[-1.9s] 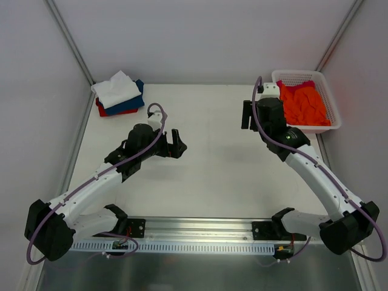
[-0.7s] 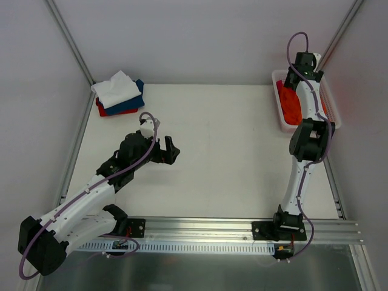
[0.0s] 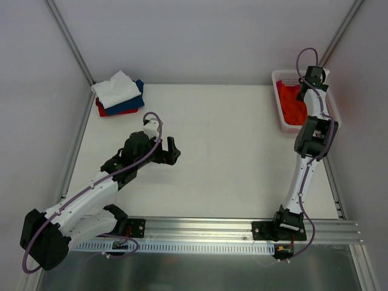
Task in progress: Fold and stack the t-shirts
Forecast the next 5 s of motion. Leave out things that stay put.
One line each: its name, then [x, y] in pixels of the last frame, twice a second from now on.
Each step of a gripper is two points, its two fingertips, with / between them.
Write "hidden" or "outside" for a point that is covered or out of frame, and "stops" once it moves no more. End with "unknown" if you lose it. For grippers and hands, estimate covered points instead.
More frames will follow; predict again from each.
orange t-shirt: [304, 106] [304, 106] [304, 106] [301, 100] [279, 139] [255, 180] [242, 201] stops
robot's left gripper: [160, 147]/[180, 151] [160, 147]/[180, 152] [160, 146]/[179, 152] [160, 148]/[179, 153] [160, 152]/[179, 156] [160, 153]/[179, 157] [161, 153]/[179, 157] [169, 172]/[186, 177] [185, 204]/[200, 214] [201, 229]/[218, 246] [200, 234]/[215, 250]
robot's right gripper: [305, 102]/[316, 105] [306, 107]/[306, 108] [304, 102]/[304, 102] [298, 73]/[298, 73] [267, 49]/[267, 49] [271, 58]/[273, 58] [223, 121]/[245, 117] [243, 125]/[263, 127] [244, 127]/[262, 129] [246, 122]/[264, 126] [246, 121]/[263, 125]

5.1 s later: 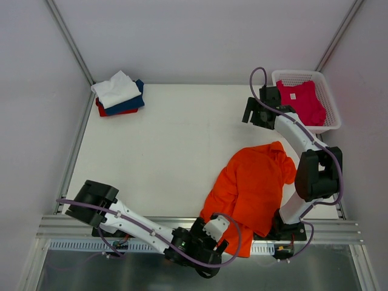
orange t-shirt: [242, 201] [242, 201] [242, 201] [242, 201] [244, 200] [245, 194] [231, 187] [217, 182] [206, 176] [202, 173] [201, 172]
robot's left gripper: [203, 235]/[218, 250] [207, 239]/[218, 251] [208, 246]/[212, 250] [209, 248]/[212, 252] [208, 242]/[208, 242] [183, 185]/[184, 185] [143, 160]/[144, 160] [144, 151]/[144, 151] [147, 133]/[148, 133] [148, 129]/[149, 129] [150, 130]/[150, 129]
robot's right gripper: [246, 121]/[262, 125] [245, 120]/[261, 125] [244, 120]/[261, 124] [243, 120]/[260, 124] [244, 119]/[261, 124] [244, 119]/[260, 124] [244, 119]/[260, 124] [242, 124]/[258, 129] [224, 141]/[240, 140] [202, 163]/[215, 153] [185, 170]/[191, 161]

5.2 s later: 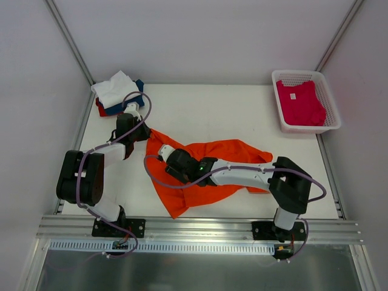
orange t-shirt: [201, 172] [201, 172] [201, 172] [201, 172] [201, 172] [201, 172] [201, 172] [201, 172] [201, 172] [202, 167] [204, 162]
robot's right gripper: [181, 173]/[187, 165] [176, 185]/[182, 177] [182, 184]/[187, 176] [184, 177]/[188, 172] [183, 178]/[187, 173] [183, 180]/[187, 176] [184, 181]/[186, 178] [184, 183]/[187, 180] [187, 180]/[187, 180] [200, 154]/[200, 154] [244, 127]/[244, 127]

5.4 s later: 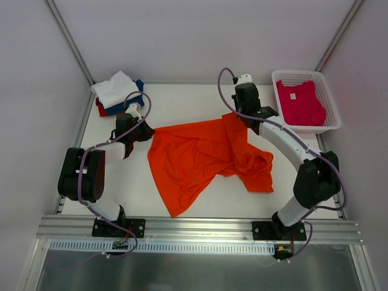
orange t-shirt: [206, 159] [206, 153] [204, 147] [201, 146] [203, 146] stops
robot's left gripper: [153, 130]/[153, 130] [151, 130]/[151, 130] [146, 126]/[146, 126] [142, 119]/[143, 118] [134, 123]/[145, 119] [138, 125]/[148, 121] [156, 134]/[167, 131] [158, 143]/[169, 139] stops
robot's right gripper: [246, 107]/[246, 107] [239, 87]/[239, 87] [244, 84]/[244, 84] [242, 93]/[242, 93] [249, 96]/[249, 96] [250, 102]/[263, 101] [245, 91]/[259, 90] [223, 126]/[237, 123] [227, 130]/[234, 129] [231, 131]/[235, 131] [236, 130]/[236, 130]

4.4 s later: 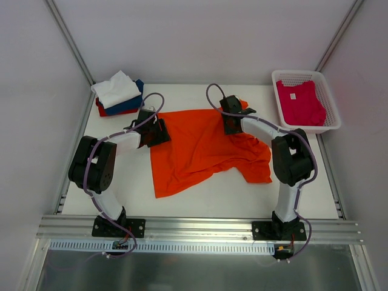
robot's left gripper: [160, 142]/[170, 139] [159, 143]/[170, 139] [159, 143]/[170, 139] [160, 143]/[170, 139] [160, 143]/[170, 139] [160, 144]/[170, 141] [161, 150]/[173, 148] [160, 179]/[171, 177] [147, 193]/[159, 190] [143, 199]/[154, 195] [152, 192]/[162, 188]
robot's right gripper: [230, 132]/[235, 131] [236, 130]/[236, 130] [247, 127]/[247, 127] [268, 116]/[268, 116] [276, 119]/[281, 120] [271, 120]/[277, 120] [250, 143]/[257, 142] [248, 164]/[255, 164] [248, 166]/[255, 166] stops

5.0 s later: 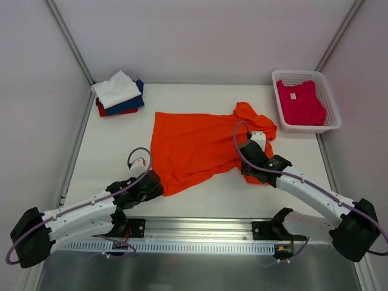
robot's left gripper: [152, 192]/[162, 188] [155, 190]/[164, 187] [155, 193]/[164, 189] [160, 193]/[161, 193] stops
robot's right gripper: [246, 167]/[253, 167] [245, 168]/[252, 168] [244, 168]/[251, 168] [249, 172]/[257, 172] [260, 173]/[270, 176] [268, 182]/[275, 185] [268, 181]/[275, 184] [268, 177]/[273, 180] [267, 178]/[271, 183] [271, 179]/[275, 184] [268, 183]/[271, 187]

